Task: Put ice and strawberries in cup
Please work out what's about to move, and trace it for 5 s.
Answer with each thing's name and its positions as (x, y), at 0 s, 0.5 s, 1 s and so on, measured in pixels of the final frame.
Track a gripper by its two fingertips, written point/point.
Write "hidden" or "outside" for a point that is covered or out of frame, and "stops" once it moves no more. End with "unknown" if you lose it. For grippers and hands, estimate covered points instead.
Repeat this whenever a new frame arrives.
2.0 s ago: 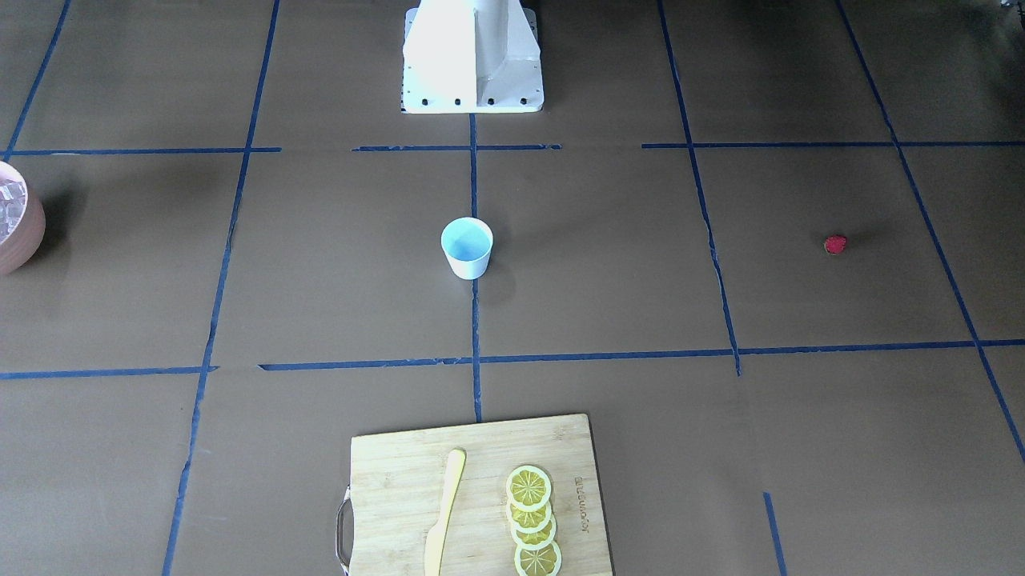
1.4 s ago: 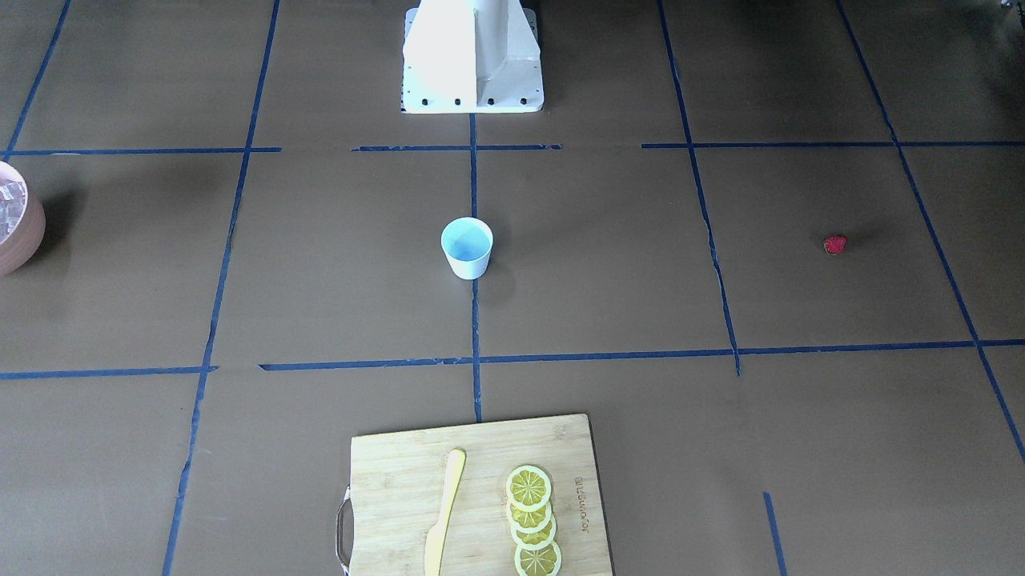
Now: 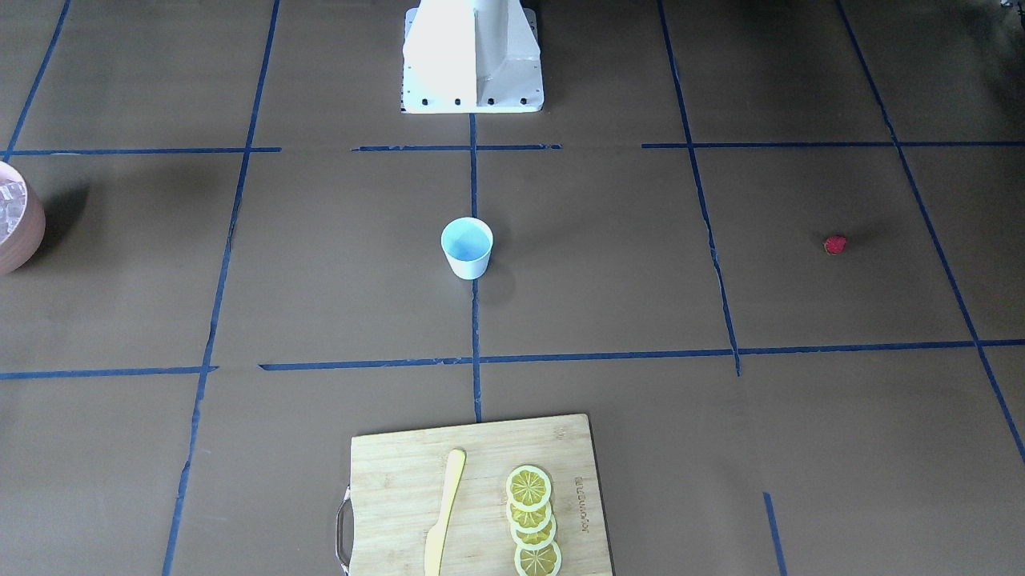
clear ice cube: hidden hidden hidden hidden hidden hidden hidden hidden (37, 197) (168, 210) (323, 215)
left gripper: outside outside outside outside outside (8, 214)/(11, 205) (10, 211)/(14, 202) (13, 207)/(18, 198) (35, 205)/(40, 197) (165, 218)/(172, 210) (319, 222)/(326, 214)

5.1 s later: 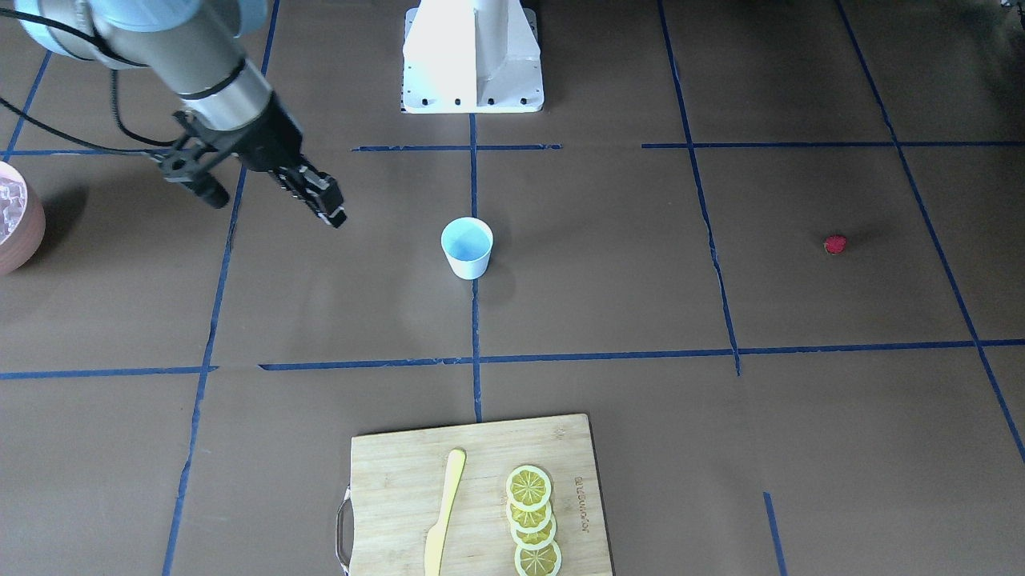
clear ice cube: (338, 216) (412, 223) (463, 227) hidden hidden hidden hidden hidden hidden hidden hidden
left gripper: (335, 222)/(341, 214) (409, 227)/(417, 218) (438, 231)/(447, 221) (368, 232)/(376, 222) (298, 233)/(305, 224) (142, 227)/(148, 218) (32, 222)/(38, 213) outside outside outside outside

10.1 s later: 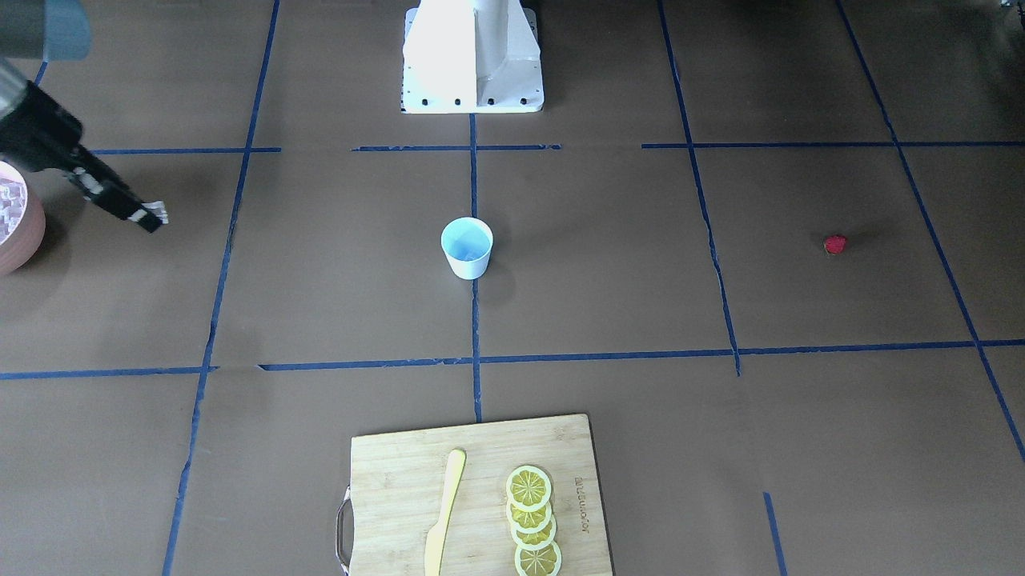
clear ice cube: (155, 213) (267, 223) (379, 233) (469, 242) (470, 247) stops
left gripper: (154, 226)/(157, 211) (264, 233)/(270, 220) (375, 240)/(383, 228) (444, 247)/(453, 235) (340, 249)/(346, 232) (236, 251)/(239, 230) outside outside outside outside outside

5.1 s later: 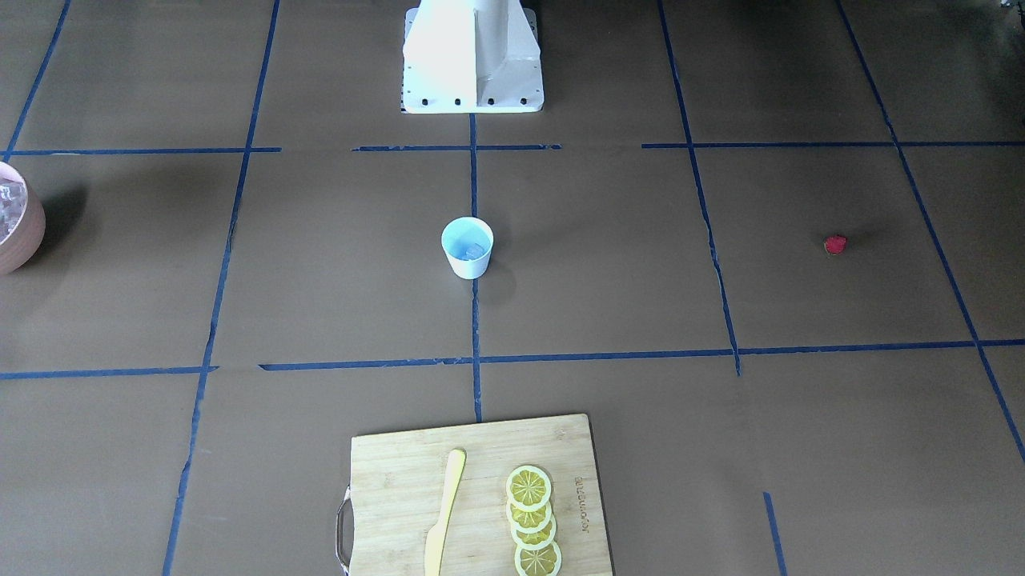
clear ice cube: hidden hidden hidden hidden hidden (344, 205) (400, 206) (462, 210) (466, 223) (465, 241) (464, 251)
left gripper: outside outside outside outside outside (339, 195)/(357, 203) (394, 198)/(411, 205) (455, 204)/(472, 209) (459, 213)/(478, 218) (453, 215)/(484, 218) (415, 214)/(455, 218)

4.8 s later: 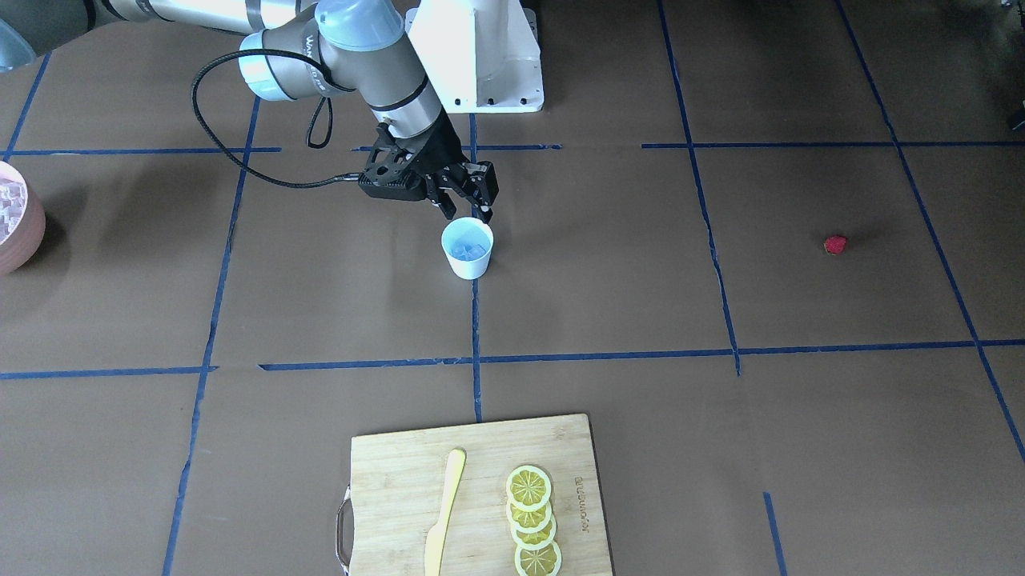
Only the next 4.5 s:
red strawberry: (834, 245) (834, 245) (834, 245) (834, 245) (834, 245) (834, 245) (832, 244) (793, 240) (651, 226) (512, 213)
left gripper: (450, 216)/(487, 218) (374, 212)/(417, 218) (299, 209)/(347, 219) (277, 210)/(327, 221) (275, 211)/(325, 222) (274, 212)/(324, 223) (269, 213)/(319, 224) (258, 214)/(308, 225) (229, 213)/(279, 224) (200, 213)/(251, 222)
right gripper: outside outside (860, 234)/(915, 240) (826, 239)/(876, 245) (810, 242)/(855, 248) (813, 244)/(852, 248) (816, 245)/(846, 248) (781, 243)/(803, 244) (639, 229)/(662, 231) (501, 216)/(524, 218)

